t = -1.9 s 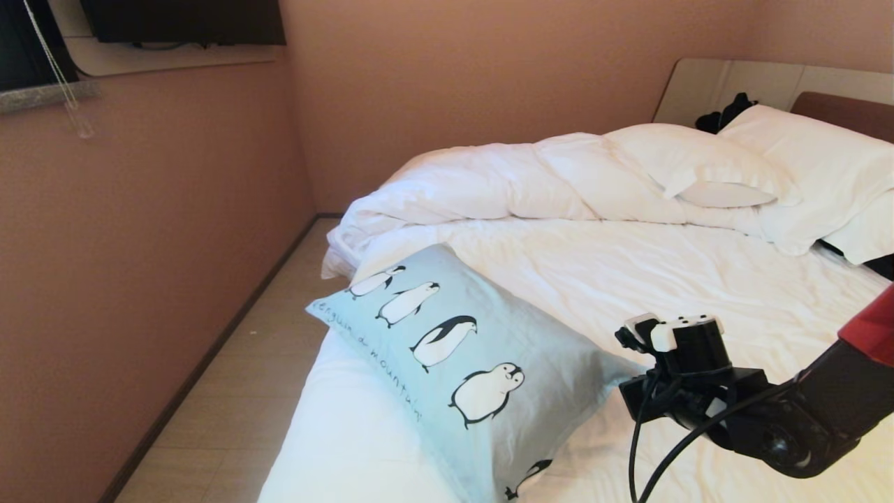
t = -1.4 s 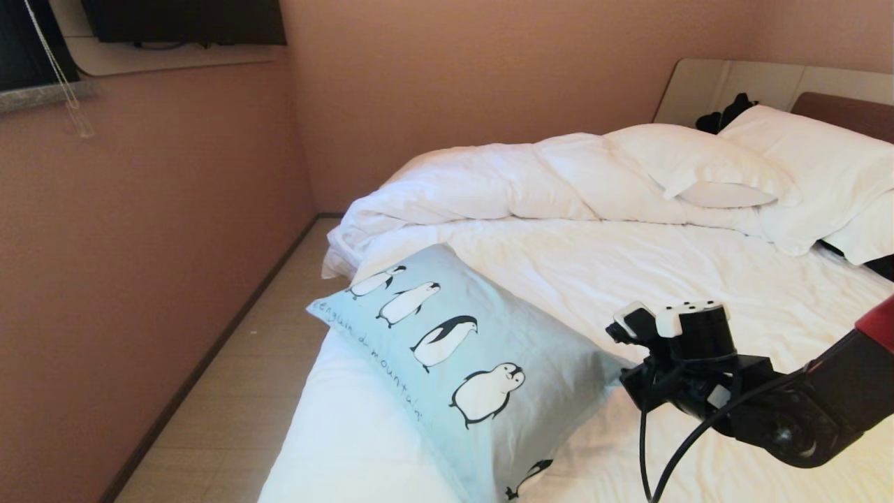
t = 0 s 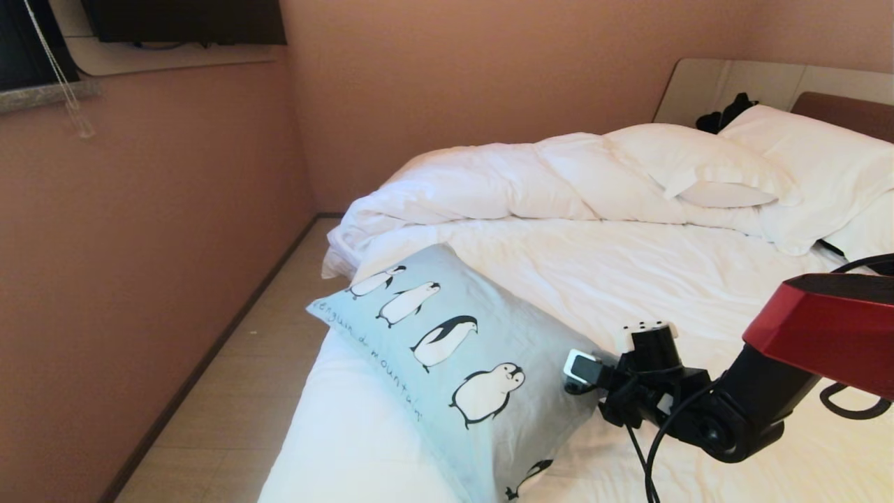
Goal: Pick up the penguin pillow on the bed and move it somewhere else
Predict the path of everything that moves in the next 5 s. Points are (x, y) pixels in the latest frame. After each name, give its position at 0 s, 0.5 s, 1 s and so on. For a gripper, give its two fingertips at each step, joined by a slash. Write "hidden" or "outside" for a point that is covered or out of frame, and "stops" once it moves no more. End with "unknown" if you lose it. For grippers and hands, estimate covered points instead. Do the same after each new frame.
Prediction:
light blue penguin pillow: (472, 363) (472, 363) (471, 364) (470, 365) (468, 366) (456, 366) (457, 386) (463, 397) (467, 403) stops
robot's right gripper: (595, 398)/(614, 345) (592, 392)/(608, 337) (585, 378)/(598, 325) (586, 358)/(589, 346) (587, 361)/(587, 360) (568, 388)/(568, 387) (566, 432)/(566, 431) (563, 467)/(563, 467) (563, 479)/(563, 479) outside/(580, 484) outside/(598, 464)

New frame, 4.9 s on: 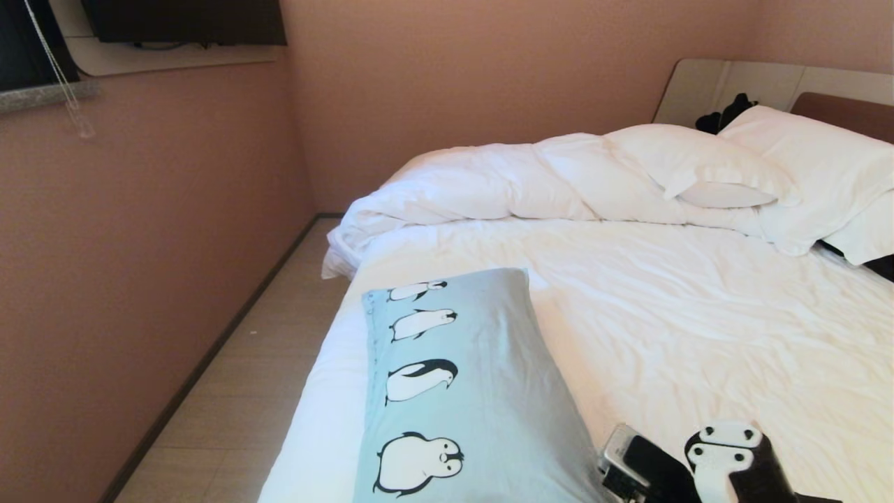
robot's right gripper: outside/(594, 469) (588, 427)/(621, 393) (580, 331)/(580, 331) (581, 370)/(582, 370) (570, 371)/(582, 373) (561, 378)/(598, 385) (550, 375)/(596, 387) (522, 397)/(573, 404) (500, 415)/(554, 418) (484, 422)/(534, 421) (499, 424)/(506, 424)

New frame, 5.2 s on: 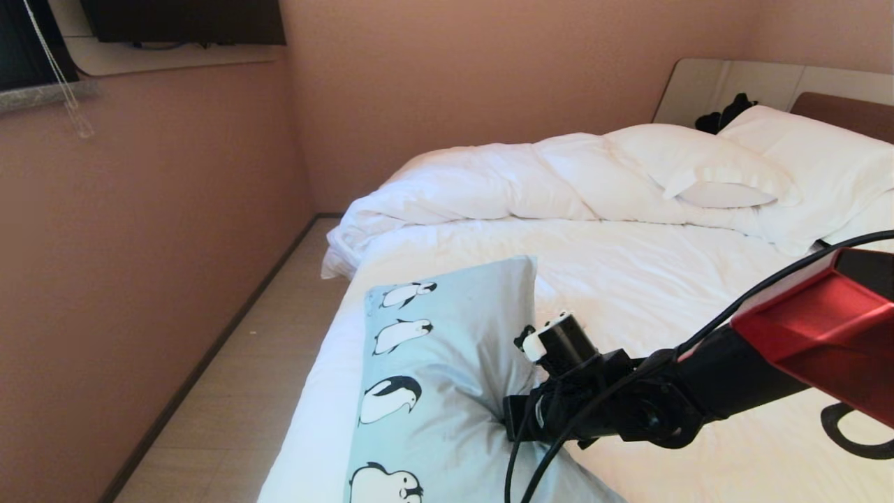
light blue penguin pillow: (461, 412) (466, 404) (506, 387) (564, 363) (636, 333) (671, 314) (707, 302) (734, 294) (743, 290) stops
robot's right gripper: (499, 425)/(499, 425) (503, 398)/(504, 398) (529, 328)/(530, 328) (566, 268)/(567, 268) (606, 239)/(606, 240) (647, 212)/(647, 213) (673, 208)/(673, 208) (719, 194)/(720, 195) stops

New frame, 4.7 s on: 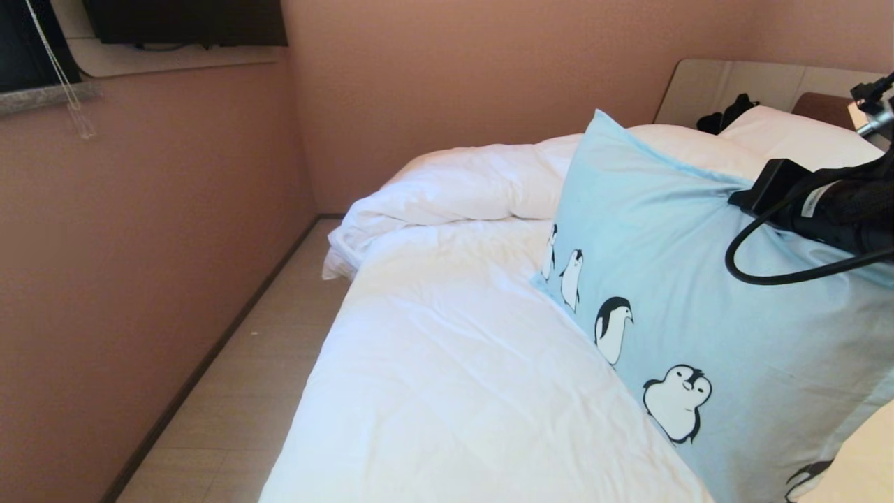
light blue penguin pillow: (745, 293) (744, 294) (743, 295) (743, 299) (737, 304) (739, 306) (738, 307) stops
robot's right gripper: (726, 192)/(727, 192) (725, 193)/(725, 194) (727, 191)/(728, 191) (719, 198)/(720, 198) (712, 204)/(713, 205) stops

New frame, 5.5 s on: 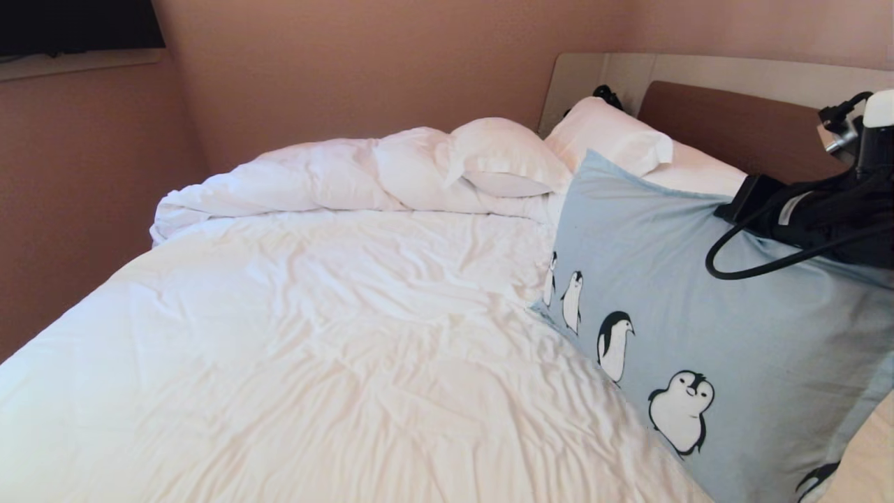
light blue penguin pillow: (736, 307) (740, 305) (738, 256) (810, 281) (804, 290) (811, 296) (830, 302) (829, 287) (820, 296) (811, 315) (816, 298)
robot's right gripper: (714, 205)/(715, 205) (713, 205)/(714, 206) (747, 136)/(748, 137) (840, 154)/(841, 154) (838, 181)/(839, 181) (879, 191)/(879, 192) (892, 200)/(893, 200) outside (869, 196)/(870, 196) (840, 234)/(840, 234) (859, 200)/(860, 200)

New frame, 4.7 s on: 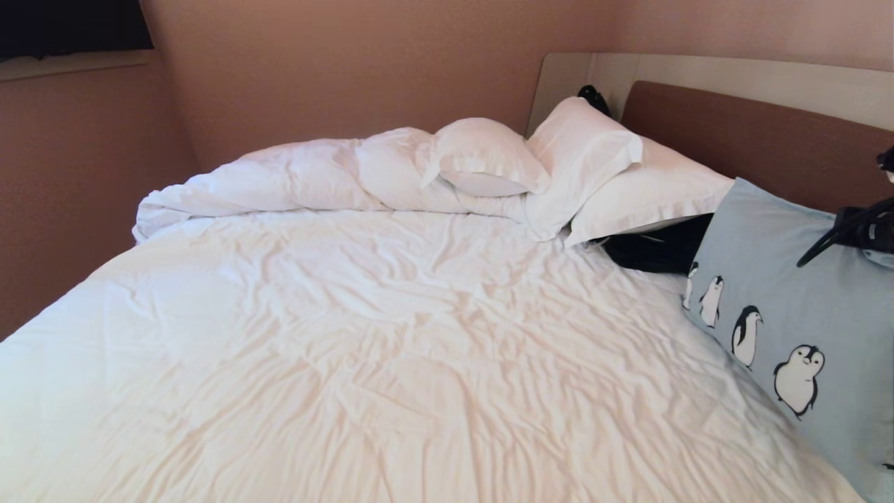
light blue penguin pillow: (812, 314) (819, 284) (816, 298) (809, 315) (799, 324) (796, 329) (797, 332) (801, 332) (806, 331) (814, 336) (827, 349)
robot's right gripper: (843, 226)/(844, 226) (869, 184)/(869, 184) (851, 203)/(852, 203) (832, 234)/(833, 234) (802, 262)/(803, 262) (785, 282)/(786, 282) (781, 298)/(781, 299) (766, 289)/(796, 305) (775, 263)/(824, 287) (800, 229)/(862, 259) (856, 198)/outside

